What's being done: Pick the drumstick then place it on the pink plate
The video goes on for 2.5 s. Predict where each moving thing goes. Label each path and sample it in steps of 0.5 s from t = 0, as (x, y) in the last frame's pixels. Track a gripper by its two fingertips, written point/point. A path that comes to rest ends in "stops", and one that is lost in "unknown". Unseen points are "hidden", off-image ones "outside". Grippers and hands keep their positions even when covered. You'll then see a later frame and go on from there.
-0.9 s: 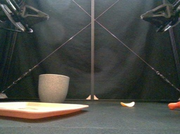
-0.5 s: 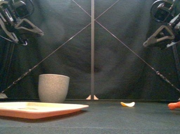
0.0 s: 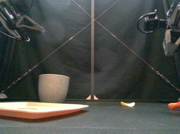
right gripper: (170, 55)/(167, 55) (163, 67)/(179, 70) (167, 73)/(177, 80) (170, 83)/(177, 90) (171, 96)/(177, 99) (172, 103)/(175, 104)

